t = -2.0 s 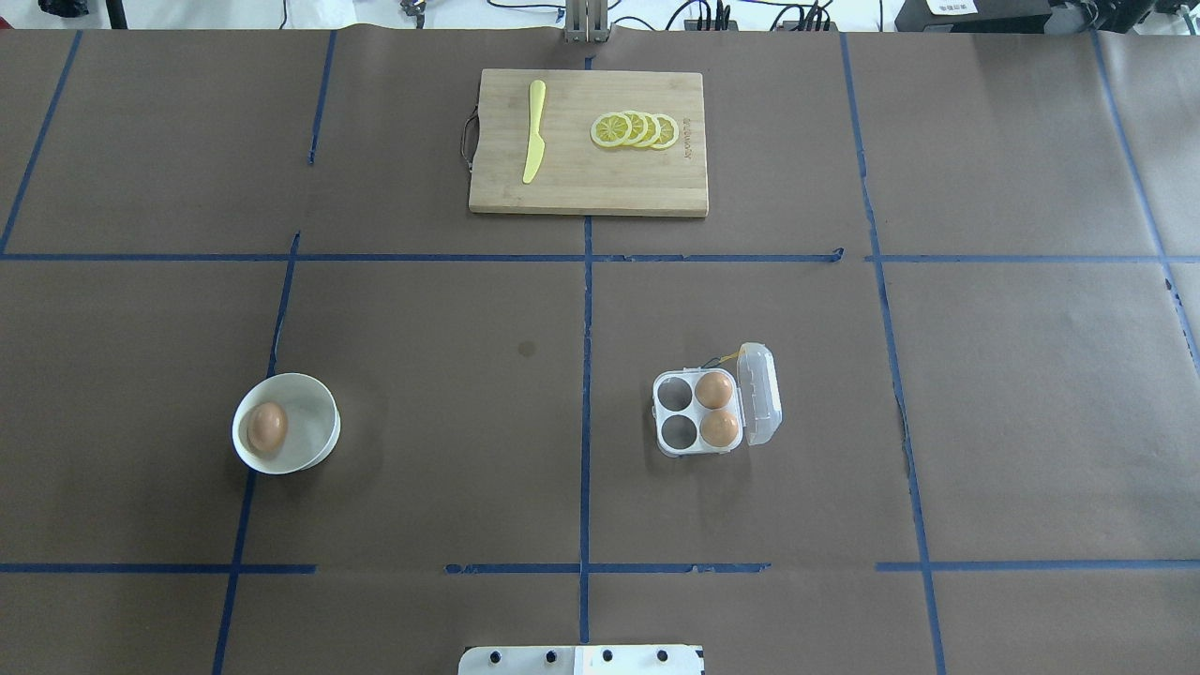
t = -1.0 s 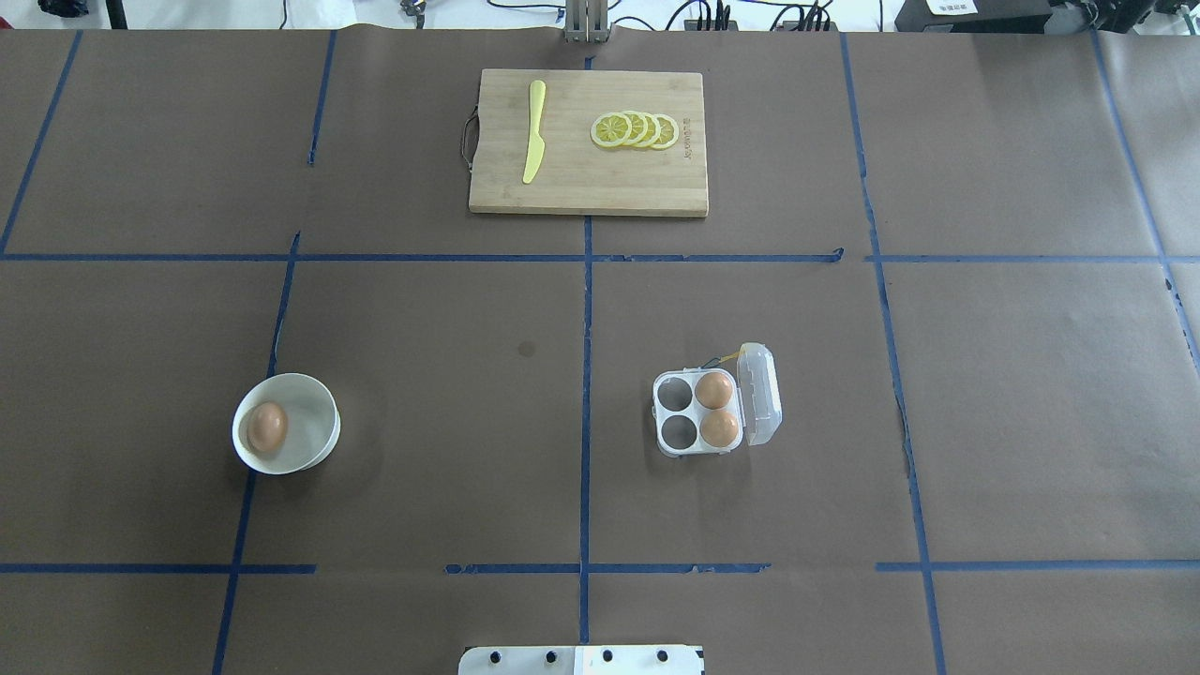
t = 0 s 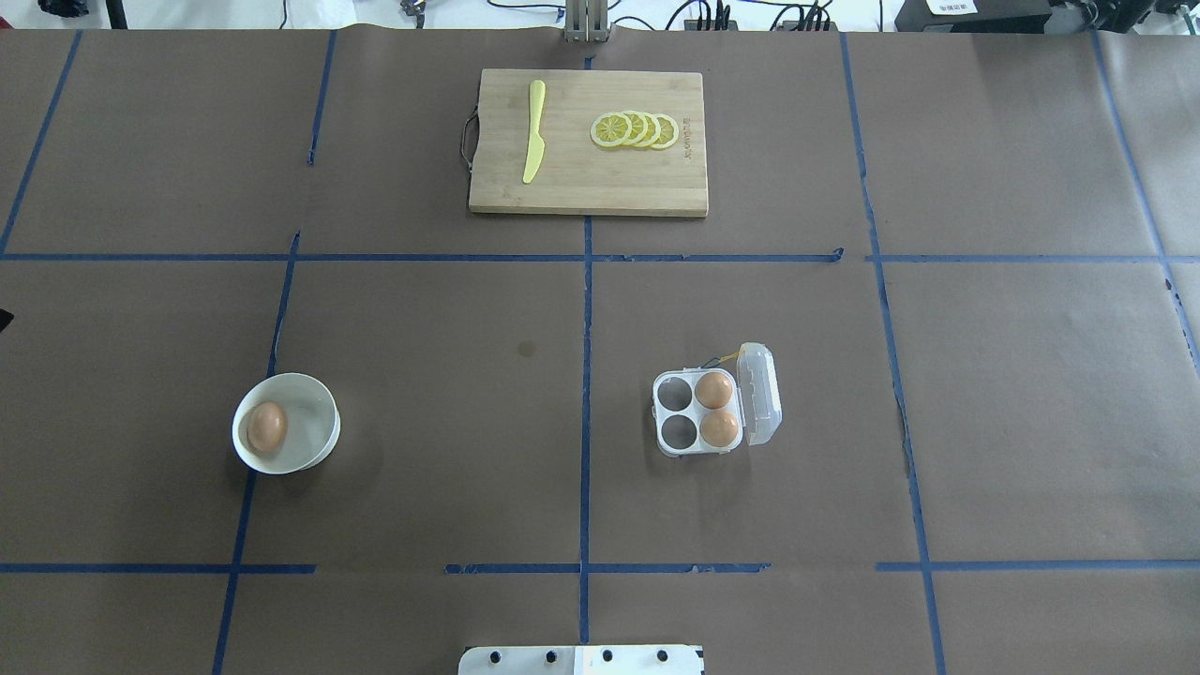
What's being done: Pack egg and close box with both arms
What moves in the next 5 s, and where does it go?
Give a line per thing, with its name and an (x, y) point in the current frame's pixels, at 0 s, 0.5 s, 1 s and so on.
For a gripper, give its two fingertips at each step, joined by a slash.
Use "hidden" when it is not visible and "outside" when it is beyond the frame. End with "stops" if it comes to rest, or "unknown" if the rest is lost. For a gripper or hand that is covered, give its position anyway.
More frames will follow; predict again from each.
robot's left gripper: outside/(7, 323) (123, 305)/(182, 335) (211, 339)/(274, 366) (216, 375)/(286, 398) (228, 383)/(300, 407) (227, 384)/(297, 410) (238, 408)/(304, 430) (243, 415)/(300, 434) stops

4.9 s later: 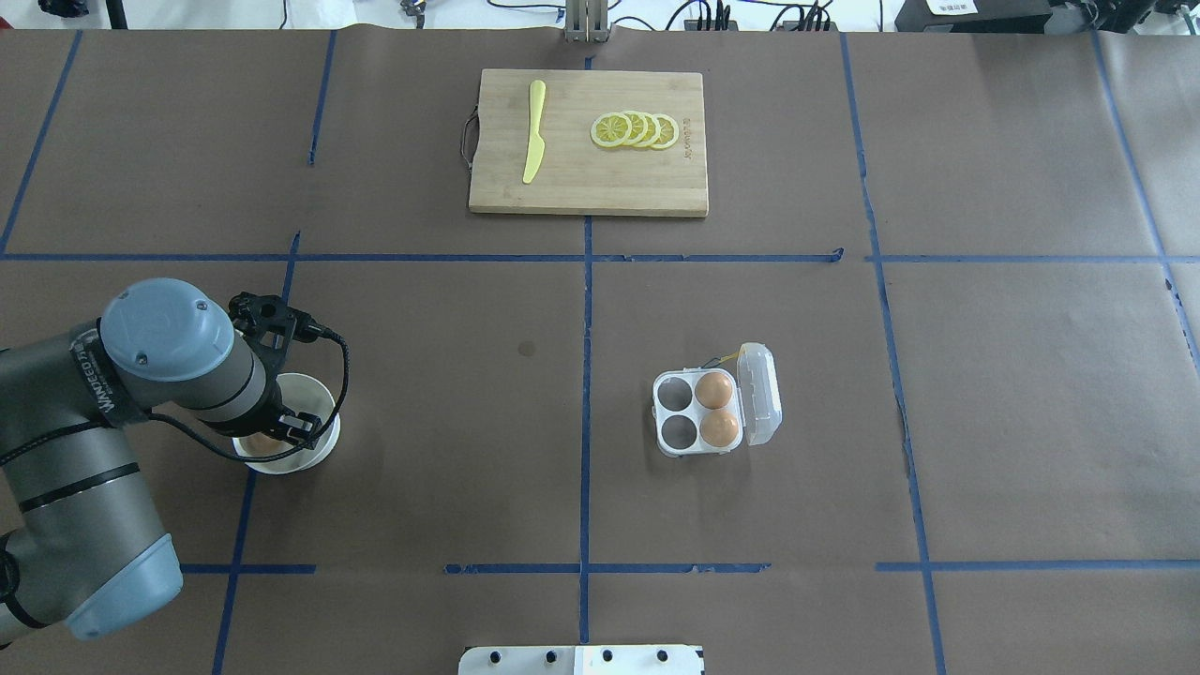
brown egg: (268, 427) (270, 426) (275, 424) (280, 422) (319, 415) (410, 410) (516, 398) (613, 406) (642, 413) (666, 420) (679, 426)
robot's left gripper: (248, 422)/(300, 440) (253, 422)/(302, 439) (261, 421)/(297, 433) (269, 412)/(305, 424) (309, 405)/(345, 418) (391, 399)/(428, 410) (503, 386)/(540, 394) (597, 393)/(634, 401) (644, 394)/(681, 402) (661, 403)/(698, 411) (661, 404)/(706, 415)

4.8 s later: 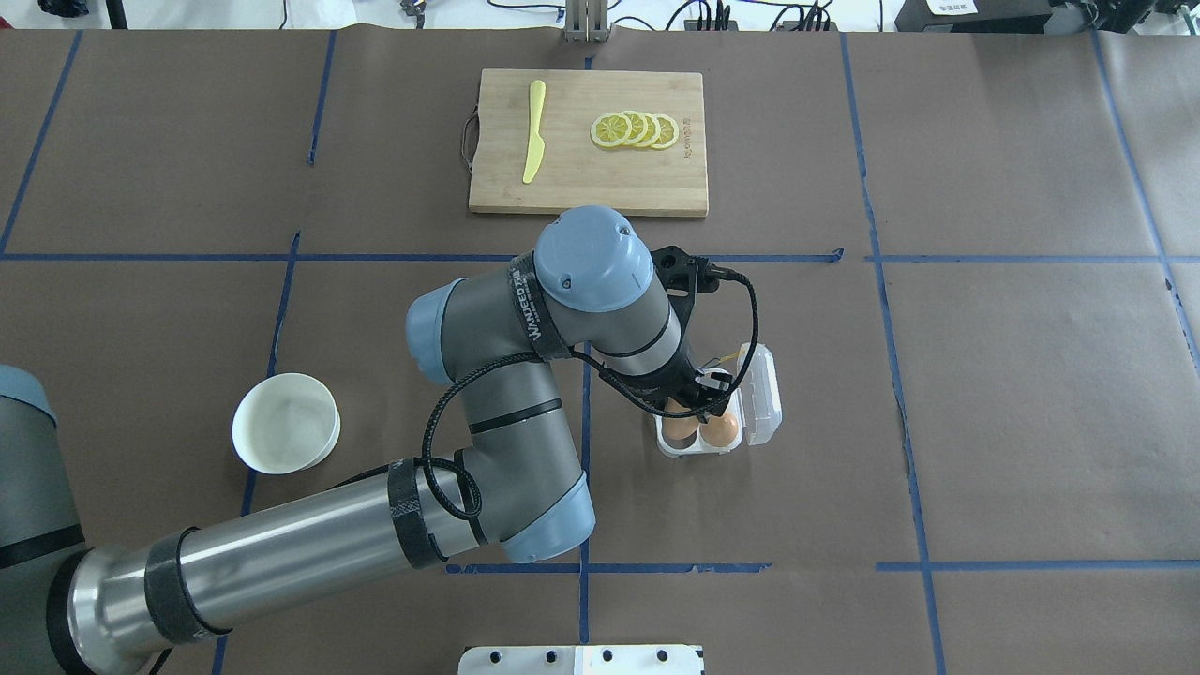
robot's left gripper: (664, 405)/(701, 414) (646, 399)/(717, 416) (629, 393)/(700, 408) (526, 358)/(592, 371) (381, 278)/(442, 296) (293, 257)/(352, 280) (251, 259)/(309, 287) (109, 244)/(166, 280) outside/(6, 282) outside outside
robot's right gripper: outside outside outside (1127, 324)/(1189, 320) (952, 334)/(1014, 339) (768, 390)/(832, 399) (631, 428)/(702, 439) (639, 402)/(712, 416) (727, 368)/(798, 379) (880, 318)/(950, 321) (1098, 298)/(1168, 295)

